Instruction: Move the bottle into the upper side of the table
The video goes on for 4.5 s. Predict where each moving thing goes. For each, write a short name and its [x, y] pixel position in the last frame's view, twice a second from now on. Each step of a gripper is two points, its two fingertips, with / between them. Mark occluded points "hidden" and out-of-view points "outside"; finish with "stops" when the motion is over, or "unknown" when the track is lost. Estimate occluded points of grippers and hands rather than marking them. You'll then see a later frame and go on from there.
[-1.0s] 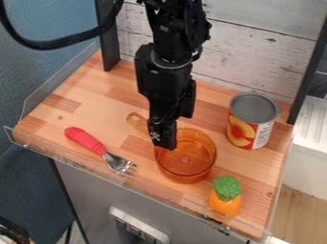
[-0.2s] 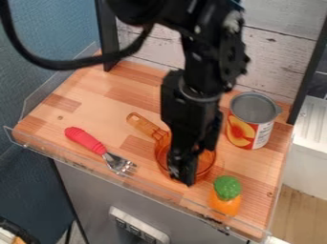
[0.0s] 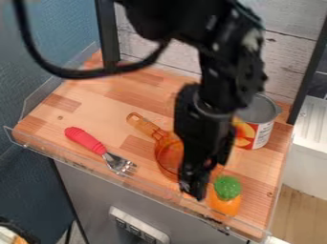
orange bottle with green top: [225, 197] [227, 198] [228, 199] [224, 175] [216, 136] [221, 86] [213, 78] [204, 91] [202, 95] [202, 96]
black robot gripper: [193, 198]/[213, 170] [207, 209]/[227, 182] [224, 209]/[239, 187] [220, 183]/[231, 166] [211, 139]/[221, 125] [217, 90]/[225, 76] [213, 81]/[218, 69] [205, 95]/[210, 82] [200, 101]/[206, 82] [204, 85]/[208, 66]

